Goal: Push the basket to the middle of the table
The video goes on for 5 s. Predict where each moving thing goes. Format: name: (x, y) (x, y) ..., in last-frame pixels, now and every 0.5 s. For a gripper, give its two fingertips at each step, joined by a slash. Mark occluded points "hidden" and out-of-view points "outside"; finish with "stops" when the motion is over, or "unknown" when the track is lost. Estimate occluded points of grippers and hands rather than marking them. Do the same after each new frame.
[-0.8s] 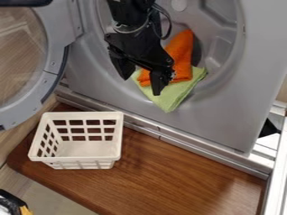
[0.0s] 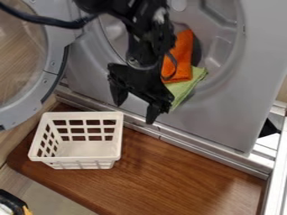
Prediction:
white plastic basket: (78, 140) (78, 140) (78, 140) (79, 140) (80, 139) (83, 133) (92, 131) (104, 135) (118, 144) (133, 153) (135, 154)
black robot gripper: (118, 106)/(149, 124) (113, 122)/(144, 137) (108, 137)/(138, 150) (107, 144)/(134, 154) (112, 146)/(126, 152) (115, 146)/(123, 149) (124, 141)/(132, 145) (134, 147)/(145, 152) (147, 158)/(160, 167) (159, 170)/(175, 181) (161, 162)/(183, 178)

